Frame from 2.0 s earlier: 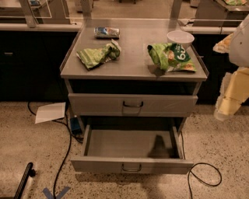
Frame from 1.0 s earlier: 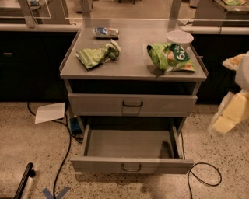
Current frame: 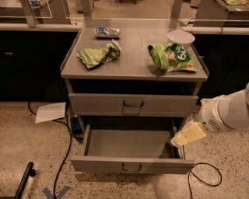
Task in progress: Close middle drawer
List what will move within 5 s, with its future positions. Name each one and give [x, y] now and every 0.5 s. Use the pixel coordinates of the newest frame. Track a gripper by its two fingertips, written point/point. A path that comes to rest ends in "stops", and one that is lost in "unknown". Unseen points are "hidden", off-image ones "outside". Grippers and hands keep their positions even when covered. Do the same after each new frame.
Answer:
robot gripper: [173, 143]/[202, 101] [175, 133]/[194, 108] [181, 123]/[186, 116] [180, 127]/[182, 124] [170, 142]/[172, 140] [165, 147]/[167, 145] [160, 152]/[161, 150] [160, 166]/[161, 163] [160, 175]/[161, 171] [159, 173]/[159, 170] [155, 168]/[156, 165]

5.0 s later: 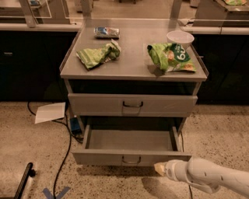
gray drawer with black handle: [131, 144] [131, 140] [131, 136] [131, 134] [131, 131] [131, 130] stops
robot gripper: [155, 168]/[156, 165] [149, 159]/[150, 157] [144, 155]/[145, 152] [143, 149]/[144, 146] [142, 143]/[144, 140] [144, 139]/[145, 136] [145, 135]/[146, 133] [146, 136]/[147, 133] [146, 139]/[147, 137] [147, 147]/[148, 145] [148, 150]/[149, 148]

